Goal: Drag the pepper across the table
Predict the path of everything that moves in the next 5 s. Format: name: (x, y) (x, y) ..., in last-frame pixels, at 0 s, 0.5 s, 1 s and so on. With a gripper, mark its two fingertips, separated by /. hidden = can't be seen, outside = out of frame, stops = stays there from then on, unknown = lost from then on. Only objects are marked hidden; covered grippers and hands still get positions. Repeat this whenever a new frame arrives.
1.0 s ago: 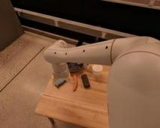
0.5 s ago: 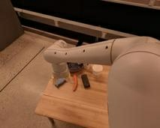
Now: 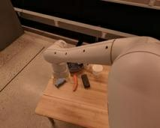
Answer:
orange-red chili pepper: (75, 82) (75, 82) (75, 82) (75, 82) (75, 82) (75, 82) (75, 82) (75, 82) (75, 82) (74, 82) (72, 80)
robot gripper: (54, 83)/(71, 82) (54, 83)/(71, 82) (56, 75)/(72, 76) (65, 73)/(79, 77) (67, 76)/(81, 79) (68, 79)/(81, 80) (68, 80)/(81, 81) (67, 82)/(80, 83) (68, 83)/(80, 84) (70, 85)/(78, 85) (69, 82)/(76, 83)

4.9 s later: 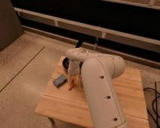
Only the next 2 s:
orange-red chili pepper: (72, 82) (70, 71) (60, 60) (39, 56) (17, 53)
robot gripper: (70, 84)/(76, 85) (68, 74)/(73, 74) (58, 61)/(63, 60) (37, 58)/(41, 56) (16, 55)/(20, 52)

